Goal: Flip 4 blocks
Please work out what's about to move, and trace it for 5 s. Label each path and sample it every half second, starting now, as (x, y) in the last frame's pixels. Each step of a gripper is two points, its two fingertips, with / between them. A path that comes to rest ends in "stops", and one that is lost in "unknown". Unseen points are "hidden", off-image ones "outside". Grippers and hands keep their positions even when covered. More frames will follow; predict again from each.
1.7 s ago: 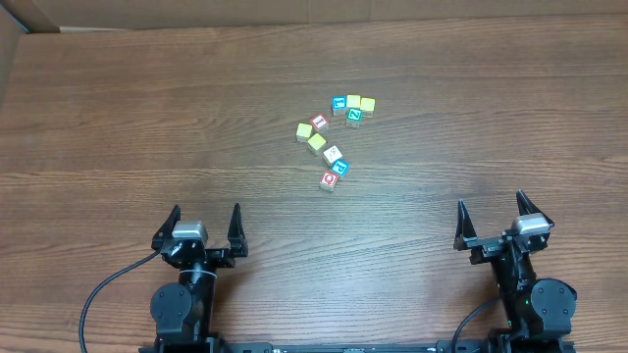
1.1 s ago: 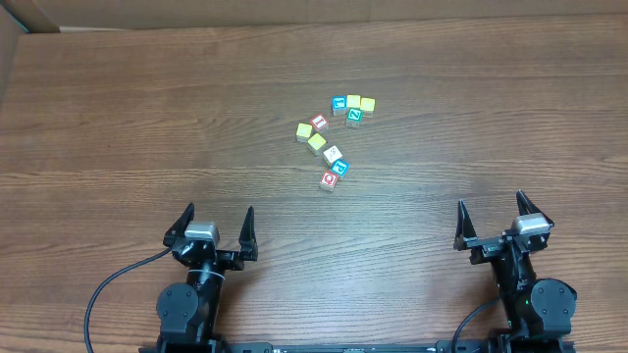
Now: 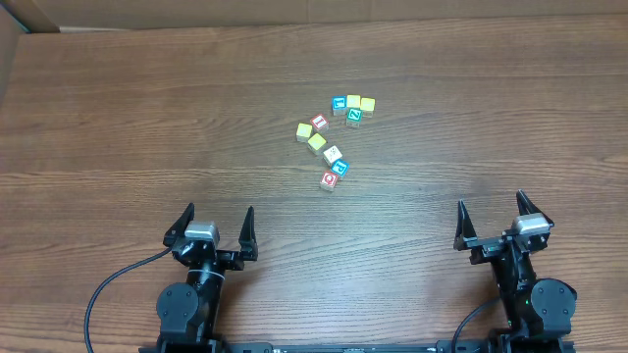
robot's left gripper: (195, 206)/(246, 209) (195, 206)/(246, 209) (195, 206)/(246, 209) (195, 206)/(246, 209) (198, 207)/(249, 212) (183, 210)/(239, 215) (171, 204)/(233, 212) (203, 167)/(257, 170) (271, 164)/(275, 164) (311, 165)/(332, 168) (322, 171)/(343, 178)

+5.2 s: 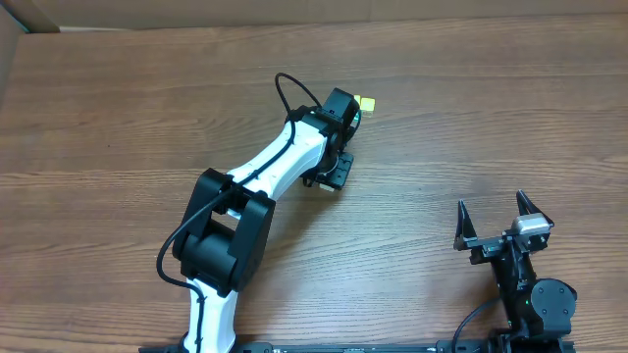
red Q letter block: (329, 180) (323, 186) (302, 202) (289, 212) (289, 211) (289, 209) (288, 220) (287, 225) stops
robot's left gripper: (319, 175)/(337, 181) (319, 184)/(328, 186) (291, 205)/(302, 207) (279, 218)/(292, 220) (278, 201)/(287, 201) (282, 178)/(282, 178) (286, 210)/(286, 210) (286, 215)/(286, 215) (303, 138)/(311, 136) (330, 138)/(358, 136) (330, 161)/(345, 159)

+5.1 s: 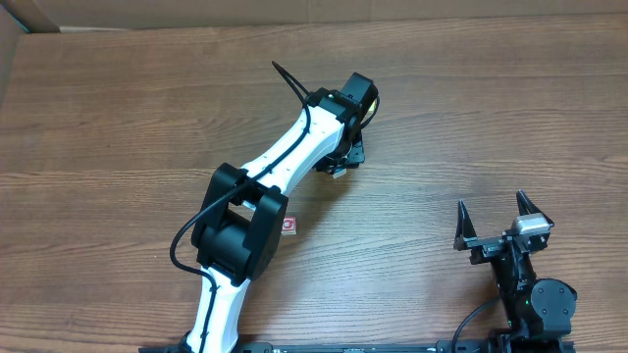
blue P letter block: (337, 168) (334, 170) (331, 176) hidden hidden hidden (315, 209) (315, 209) (315, 209) (313, 216) (313, 217)
robot's left gripper: (329, 164)/(345, 162) (330, 168)/(343, 166) (317, 187)/(328, 187) (309, 211)/(320, 212) (324, 176)/(325, 176) (317, 186)/(317, 186) (309, 198)/(309, 198) (324, 177)/(324, 177) (318, 193)/(318, 193) (311, 205)/(311, 205) (291, 176)/(291, 176)

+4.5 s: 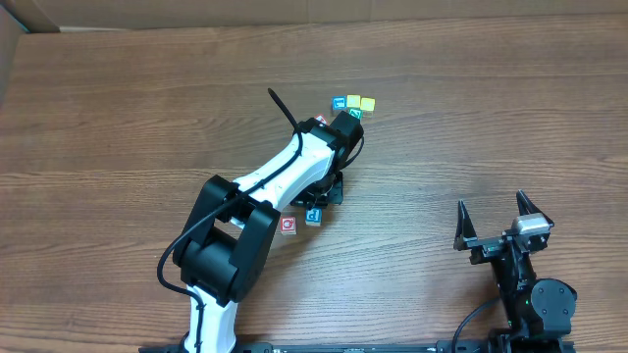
robot's left gripper: (311, 205)/(311, 205) (291, 176)/(291, 176) (145, 186)/(186, 155) (133, 191)/(173, 158) stops
robot's right gripper: (461, 202)/(516, 192) (461, 202)/(516, 192) (461, 202)/(516, 192) (461, 202)/(516, 192) (465, 199)/(522, 189) (451, 207)/(497, 196) (457, 143)/(507, 149) (387, 157)/(407, 161) (330, 196)/(354, 196) (308, 202)/(331, 201) (304, 211)/(325, 209)

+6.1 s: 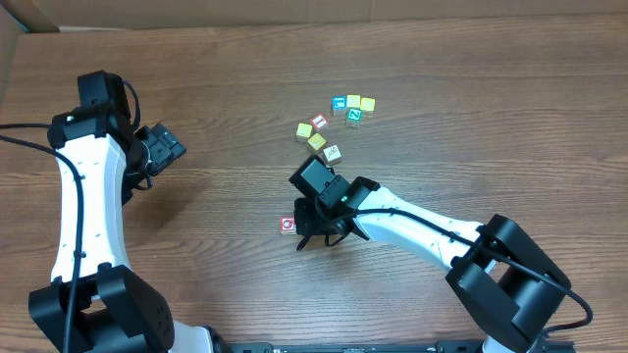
robot's right gripper: (301, 223)/(311, 222) (309, 193)/(313, 193) (310, 198)/(310, 198) (309, 208)/(309, 208) (310, 211)/(310, 211) (305, 211)/(306, 211) (303, 216)/(304, 216) (307, 197)/(308, 197) (292, 193)/(294, 193) (293, 214)/(294, 214) (316, 199)/(316, 199)

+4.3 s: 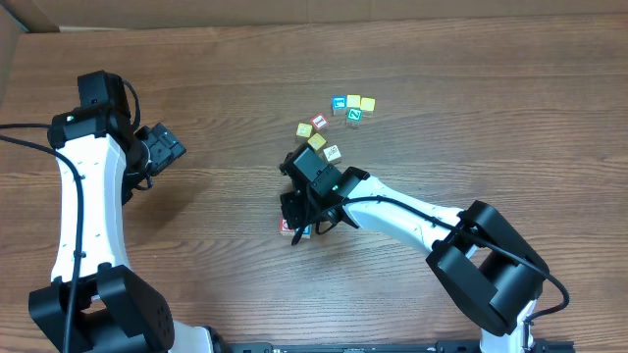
robot's right gripper: (289, 214)/(290, 214) (296, 208)/(299, 207) (330, 212)/(330, 212) (320, 221)/(320, 221) (312, 219)/(312, 219) (318, 195)/(331, 195) (319, 138)/(343, 135) (328, 157)/(344, 153) (332, 161)/(345, 158) (339, 175)/(349, 172) (333, 202)/(344, 199)

